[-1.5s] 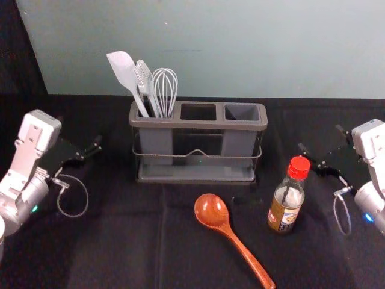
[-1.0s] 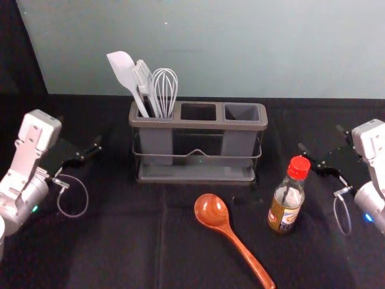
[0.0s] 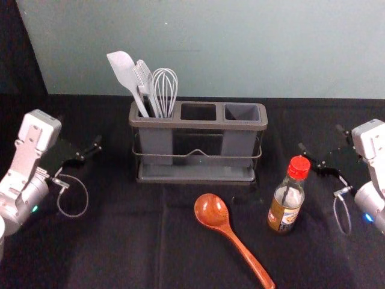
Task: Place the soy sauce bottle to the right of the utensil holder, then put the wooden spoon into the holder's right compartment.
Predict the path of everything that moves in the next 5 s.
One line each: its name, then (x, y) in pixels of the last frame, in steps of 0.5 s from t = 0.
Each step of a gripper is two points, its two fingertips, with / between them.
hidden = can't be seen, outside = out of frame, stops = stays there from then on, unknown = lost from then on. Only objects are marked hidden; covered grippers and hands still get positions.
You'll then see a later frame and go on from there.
red-capped soy sauce bottle: (288, 197) (288, 197) (288, 197) (288, 197) (288, 197) (288, 197) (288, 197) (288, 197) (290, 184) (292, 166) (288, 153)
robot's right gripper: (301, 147)/(336, 129) (309, 150)/(345, 131) (331, 157)/(371, 138) (326, 148)/(365, 129) (287, 164)/(320, 142) (272, 178)/(303, 156) (274, 174)/(306, 152) (279, 170)/(298, 157) (286, 160)/(299, 152) (290, 135)/(303, 127) (285, 124)/(296, 116)

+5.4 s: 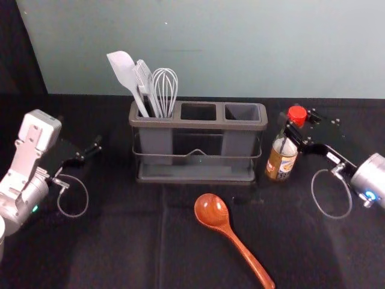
robot's right gripper: (281, 117)/(292, 110) (276, 115)/(288, 108) (276, 112)/(288, 105) (271, 106)/(294, 94) (275, 105)/(306, 88) (257, 148)/(288, 126) (228, 194)/(259, 167) (229, 192)/(260, 165) (226, 211)/(255, 182) (223, 226)/(252, 201) (202, 221)/(233, 198)

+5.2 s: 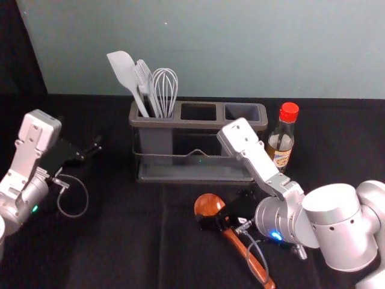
wooden spoon: (231, 235) (231, 235) (231, 235) (231, 235) (231, 235) (231, 235) (231, 235) (233, 235) (238, 234) (255, 229) (273, 201)
robot's right gripper: (199, 220)/(230, 197) (194, 220)/(225, 198) (193, 220)/(223, 198) (194, 221)/(224, 199) (194, 222)/(223, 200) (194, 223)/(224, 200) (194, 223)/(223, 200) (195, 221)/(219, 202) (199, 218)/(225, 199) (213, 216)/(238, 194) (239, 177)/(268, 155)

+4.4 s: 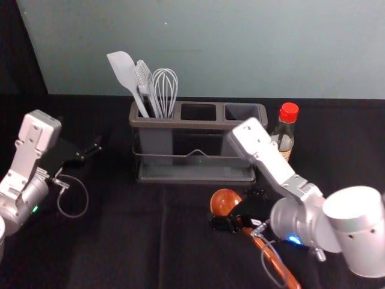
wooden spoon: (251, 235) (269, 207) (288, 179) (293, 164) (298, 150) (279, 106) (261, 70) (250, 58) (241, 51) (234, 72) (233, 88)
robot's right gripper: (211, 218)/(236, 197) (233, 187)/(261, 164) (256, 154)/(289, 132) (257, 154)/(290, 133) (270, 131)/(306, 110) (249, 76)/(284, 52) (225, 39)/(259, 15) (216, 23)/(249, 0) (214, 25)/(246, 6) (207, 47)/(238, 28) (208, 63)/(238, 45)

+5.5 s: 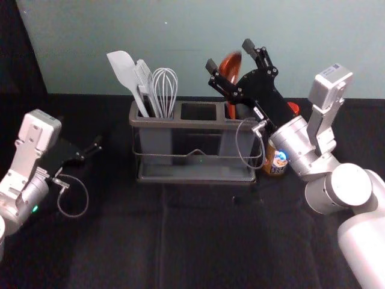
wooden spoon: (232, 100) (234, 118) stops
robot's right gripper: (208, 63)/(243, 44) (213, 51)/(251, 30) (222, 67)/(261, 45) (249, 107)/(288, 86) (300, 134)/(339, 117) (314, 141)/(351, 127) (301, 122)/(337, 108) (296, 117)/(330, 100) stops

